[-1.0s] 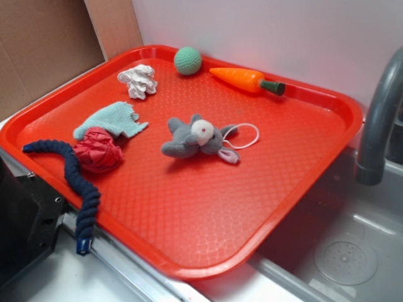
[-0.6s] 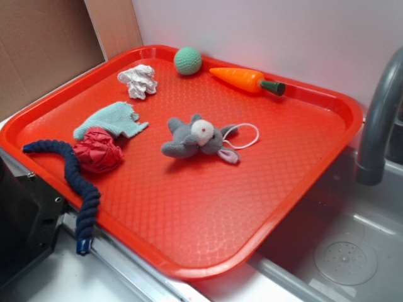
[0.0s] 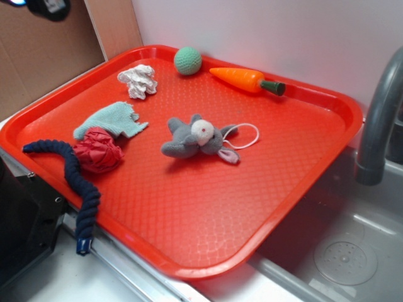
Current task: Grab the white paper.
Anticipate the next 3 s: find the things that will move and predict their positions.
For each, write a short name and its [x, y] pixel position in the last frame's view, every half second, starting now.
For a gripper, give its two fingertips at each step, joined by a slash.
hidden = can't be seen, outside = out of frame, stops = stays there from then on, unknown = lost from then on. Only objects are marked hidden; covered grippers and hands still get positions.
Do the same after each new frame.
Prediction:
crumpled white paper: [139, 81] [139, 81] [139, 81] [136, 81] [133, 81] [130, 74] [123, 44]
robot's right gripper: [24, 3]/[57, 13] [68, 31]/[103, 44] [100, 59]/[131, 72] [122, 73]/[150, 89] [136, 81]/[154, 91] [123, 80]/[133, 86] [121, 53]/[128, 57]

